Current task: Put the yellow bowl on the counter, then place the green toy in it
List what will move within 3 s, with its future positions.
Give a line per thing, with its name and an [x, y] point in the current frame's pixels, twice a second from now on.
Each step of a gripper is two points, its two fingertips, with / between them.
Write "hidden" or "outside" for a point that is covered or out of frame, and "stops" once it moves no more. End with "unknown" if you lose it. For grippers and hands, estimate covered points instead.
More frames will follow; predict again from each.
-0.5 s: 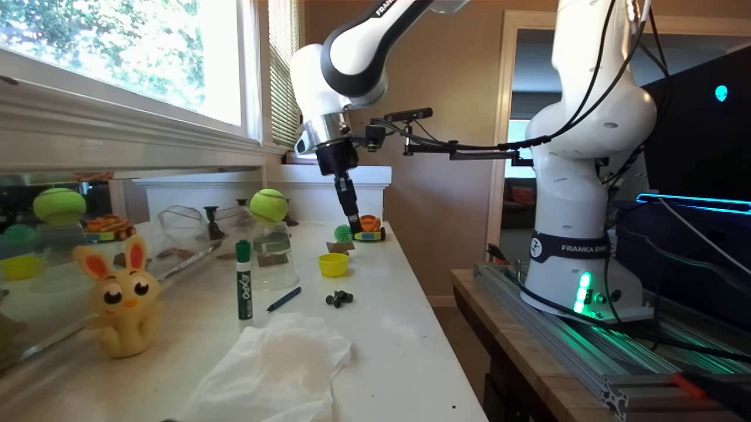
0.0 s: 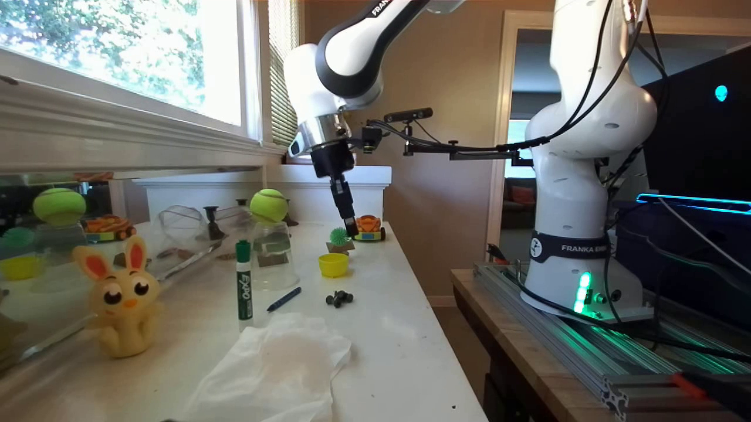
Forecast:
green toy ball: [339, 237] [337, 249] [335, 262] stops
gripper: [354, 235]/[354, 235] [351, 239]/[351, 239] [346, 240]/[346, 241] [340, 232]/[340, 237] [357, 191]/[350, 197] [386, 183]/[374, 186] [385, 184]/[374, 188]

